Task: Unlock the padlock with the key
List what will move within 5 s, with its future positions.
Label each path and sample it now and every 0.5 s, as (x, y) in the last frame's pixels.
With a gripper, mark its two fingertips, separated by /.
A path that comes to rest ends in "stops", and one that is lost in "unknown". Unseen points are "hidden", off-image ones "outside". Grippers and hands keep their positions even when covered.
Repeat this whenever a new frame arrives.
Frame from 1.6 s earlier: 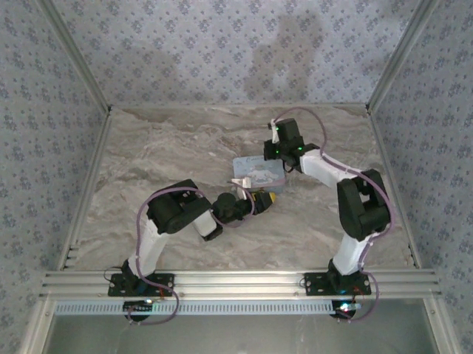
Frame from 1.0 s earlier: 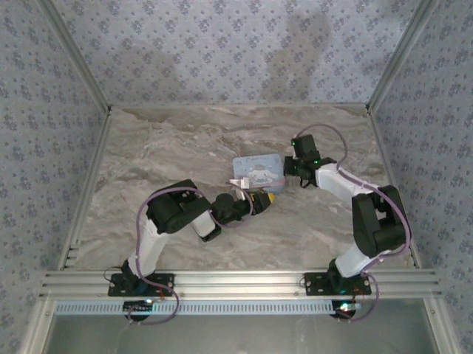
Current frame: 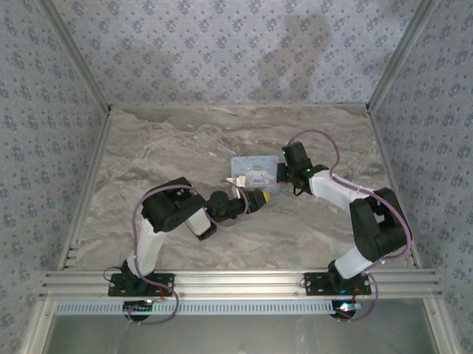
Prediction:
robot's left gripper: (262, 197)/(267, 196) (261, 199)/(266, 197) (261, 200)/(265, 198) (258, 202)/(263, 200) (258, 202)/(262, 201) (259, 203)/(263, 201) (245, 204)/(254, 198) (246, 205)/(257, 199) (252, 197)/(264, 196) (246, 196)/(260, 196) (252, 195)/(264, 197)
robot's right gripper: (285, 170)/(286, 170) (284, 171)/(284, 171) (283, 170)/(283, 170) (282, 169)/(283, 169) (282, 167)/(282, 167) (282, 167)/(282, 167) (283, 166)/(283, 166) (283, 167)/(284, 167) (277, 171)/(278, 171) stops

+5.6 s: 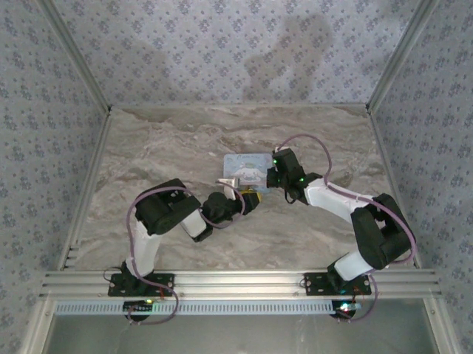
robot's left gripper: (252, 194)/(259, 195) (253, 197)/(259, 196) (256, 200)/(262, 200) (256, 200)/(262, 200) (256, 202)/(262, 201) (255, 203)/(261, 201) (257, 203)/(260, 202) (252, 204)/(258, 202) (244, 203)/(252, 200) (245, 202)/(247, 202) (247, 201)/(248, 201)

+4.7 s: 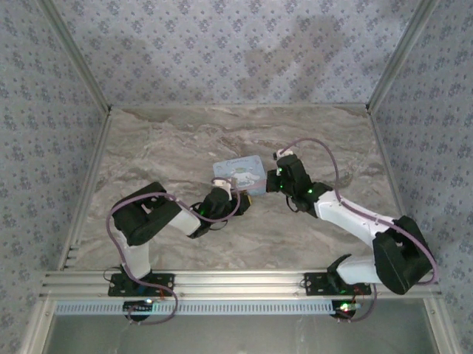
light blue cartoon tin box: (239, 178) (239, 180) (236, 182) (235, 182) (237, 178) (237, 174) (237, 172) (237, 171) (238, 169) stops
small silver key: hidden (274, 183) (272, 189) (265, 196) (260, 196) (255, 197) (253, 196) (251, 193) (250, 190) stops
robot's left gripper: (245, 202)/(247, 202) (246, 202)/(247, 202) (238, 206)/(240, 205) (236, 206)/(238, 206) (240, 197)/(241, 196) (240, 192)/(241, 191) (241, 187)/(242, 186) (242, 184)/(243, 183) stops
robot's right gripper: (271, 174)/(271, 174) (278, 178)/(279, 178) (275, 191)/(275, 191) (269, 195)/(270, 195) (264, 198)/(264, 198) (259, 198)/(260, 198) (255, 195)/(255, 195) (254, 193)/(254, 193) stops

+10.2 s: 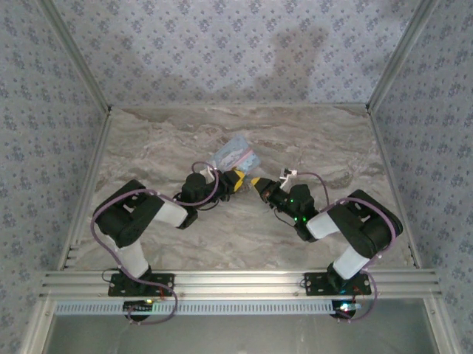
light blue cartoon tin box: (235, 159) (235, 158) (237, 163) (242, 172) (242, 176) (242, 176) (242, 175) (241, 175) (241, 178) stops
small padlock: (245, 178) (245, 177) (247, 181) (248, 190) (247, 192) (247, 192) hidden hidden hidden (237, 198) (237, 199)
small silver key: (249, 181) (249, 180) (250, 184) (252, 190) hidden hidden hidden hidden hidden hidden hidden
robot's left gripper: (243, 177)/(244, 176) (244, 176)/(244, 175) (244, 180)/(244, 179) (245, 193)/(246, 192) (245, 194)/(245, 193) (245, 193)/(246, 192) (245, 193)/(246, 192) (244, 193)/(245, 192) (240, 199)/(245, 193) (229, 203)/(236, 196) (207, 198)/(216, 191)
robot's right gripper: (252, 181)/(252, 181) (250, 178)/(250, 178) (250, 182)/(250, 182) (261, 196)/(267, 199) (255, 207)/(266, 205) (246, 202)/(256, 197) (244, 202)/(253, 197) (248, 199)/(248, 199) (246, 205)/(246, 204) (245, 216)/(245, 215) (246, 214)/(246, 214)

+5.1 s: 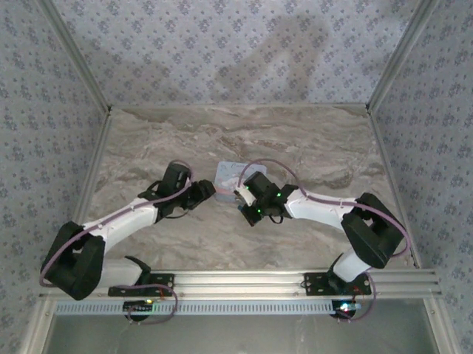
robot's left gripper: (204, 197)/(214, 190) (207, 183)/(218, 177) (208, 184)/(218, 178) (208, 181)/(219, 175) (208, 181)/(218, 175) (209, 177)/(219, 172) (213, 177)/(223, 171) (208, 178)/(218, 172) (189, 181)/(205, 172) (187, 193)/(209, 185) (188, 201)/(211, 196)
robot's right gripper: (246, 213)/(246, 213) (246, 213)/(246, 212) (243, 212)/(250, 206) (241, 214)/(250, 207) (242, 210)/(243, 210) (241, 213)/(242, 213) (232, 211)/(233, 210) (237, 211)/(237, 210) (242, 208)/(242, 207) (266, 196)/(267, 196) (295, 197)/(296, 197)

